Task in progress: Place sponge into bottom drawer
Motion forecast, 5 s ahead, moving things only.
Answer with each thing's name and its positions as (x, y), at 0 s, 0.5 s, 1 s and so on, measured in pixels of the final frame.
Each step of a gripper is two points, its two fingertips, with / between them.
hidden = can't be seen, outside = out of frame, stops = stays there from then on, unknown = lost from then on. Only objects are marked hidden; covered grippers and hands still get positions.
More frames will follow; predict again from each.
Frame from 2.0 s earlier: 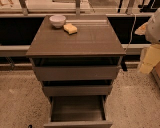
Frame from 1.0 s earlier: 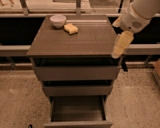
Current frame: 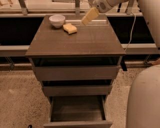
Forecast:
yellow sponge: (70, 29) (70, 29) (70, 29) (70, 29) (70, 29) (70, 29) (69, 28) (69, 26) (74, 21) (78, 19) (78, 24)
robot gripper: (82, 25)/(94, 3) (74, 26)/(89, 8) (70, 30)/(85, 14) (67, 33)/(82, 18) (64, 33)/(79, 21) (61, 33)/(75, 22) (62, 31)/(69, 24) (65, 28)/(69, 23) (71, 23)/(75, 17) (75, 22)/(80, 14) (75, 29)/(80, 19)

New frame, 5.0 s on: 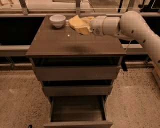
yellow sponge: (78, 24) (75, 28) (74, 44) (74, 67) (81, 87) (80, 89) (78, 95) (77, 101) (76, 106) (76, 107) (76, 110)
robot gripper: (75, 29)/(80, 19) (73, 32)/(77, 21) (73, 49)/(75, 37) (73, 73)/(73, 60) (81, 92)/(80, 80) (79, 94)/(78, 83) (78, 101)/(77, 89) (76, 107)/(76, 95) (75, 113)/(76, 102) (75, 113)/(76, 103) (75, 115)/(76, 106)

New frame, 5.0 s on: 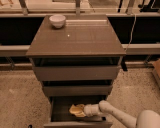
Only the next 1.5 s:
robot gripper: (75, 115)/(76, 106) (75, 116)/(76, 107) (75, 119)/(78, 105) (76, 122)/(79, 102)

